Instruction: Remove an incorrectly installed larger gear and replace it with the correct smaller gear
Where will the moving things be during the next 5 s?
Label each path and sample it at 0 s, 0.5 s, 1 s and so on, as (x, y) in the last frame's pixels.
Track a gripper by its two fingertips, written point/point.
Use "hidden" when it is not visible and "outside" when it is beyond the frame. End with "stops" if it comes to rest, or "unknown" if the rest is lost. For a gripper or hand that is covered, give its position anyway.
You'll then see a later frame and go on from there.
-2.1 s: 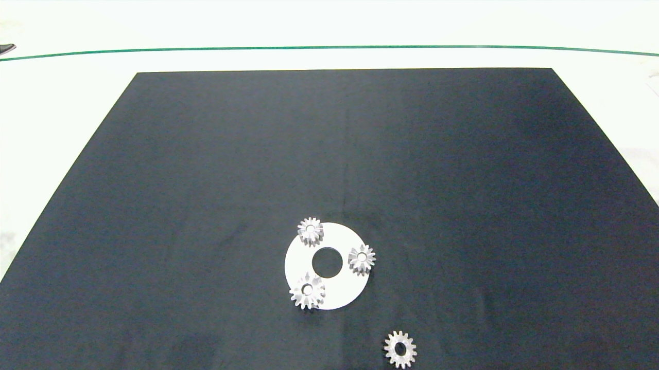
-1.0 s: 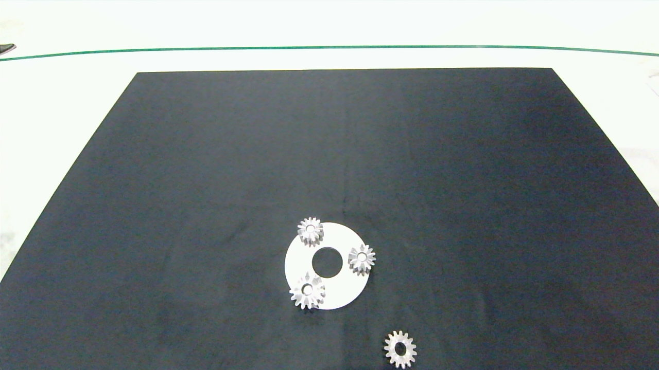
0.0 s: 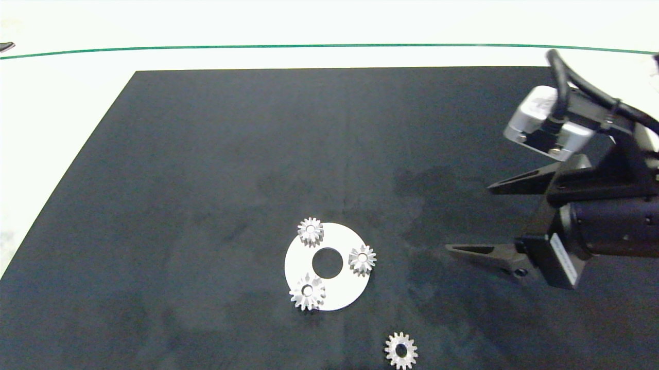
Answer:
larger silver gear: (308, 292) (308, 292) (308, 292) hidden (308, 292) (308, 292) (308, 292) (308, 292) (308, 292) (327, 291) (364, 292)
robot's right gripper: (457, 242)/(499, 186) (371, 284)/(406, 210) (295, 321)/(332, 241) (286, 318)/(323, 249) (293, 318)/(324, 257) (298, 316)/(323, 266) (299, 312)/(318, 272) (305, 303)/(319, 274) (307, 301)/(317, 281) (319, 292)/(324, 280) (389, 295)/(393, 285)

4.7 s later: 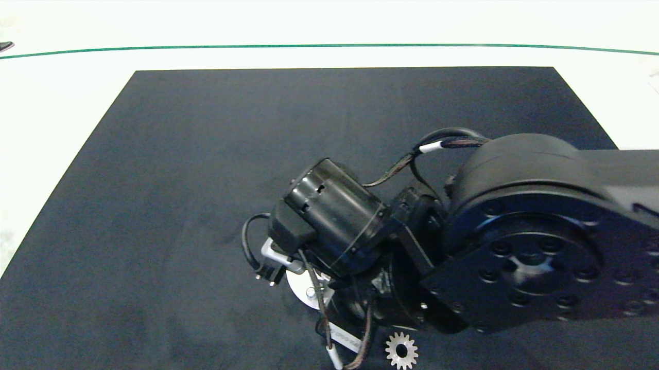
larger silver gear: (334, 291) (379, 293) (423, 295) hidden hidden hidden hidden hidden hidden hidden hidden
robot's right gripper: (338, 293)/(342, 283) (409, 293)/(413, 284) (428, 301)/(432, 293) (418, 328)/(448, 271) (416, 354)/(444, 281) outside/(419, 299) outside/(408, 314) outside/(406, 317) (390, 365)/(405, 321) (392, 360)/(403, 327) (393, 356)/(401, 334)

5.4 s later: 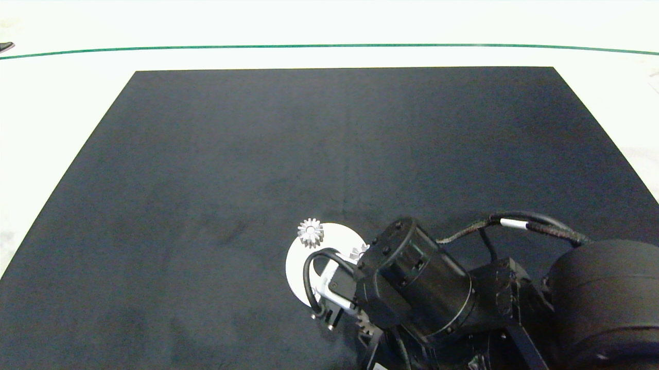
smaller silver gear: (373, 325) (340, 273) hidden hidden hidden hidden hidden hidden hidden hidden hidden
robot's right gripper: (365, 322)/(374, 301) (332, 279)/(342, 256) (328, 317)/(334, 293) (322, 323)/(330, 301) (305, 312)/(314, 290) (298, 303)/(308, 283) (304, 293)/(313, 274) (301, 294)/(310, 275) (303, 292)/(313, 273) (306, 297)/(316, 278) (306, 297)/(315, 277)

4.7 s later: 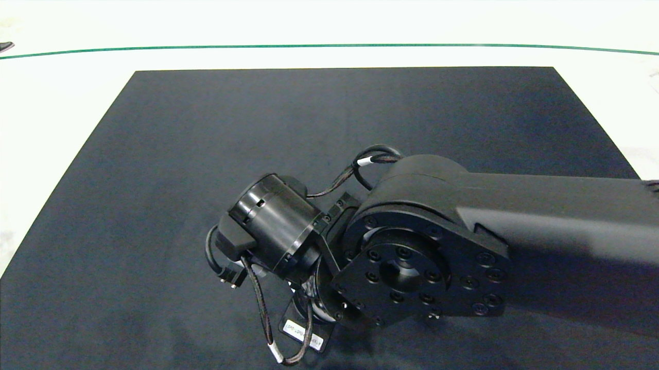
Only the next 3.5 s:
robot's right gripper: (306, 297)/(315, 278) (306, 298)/(316, 278) (306, 297)/(315, 277) (303, 301)/(312, 281) (304, 298)/(313, 278) (291, 324)/(324, 256) (296, 299)/(335, 231) (437, 219)/(497, 173)

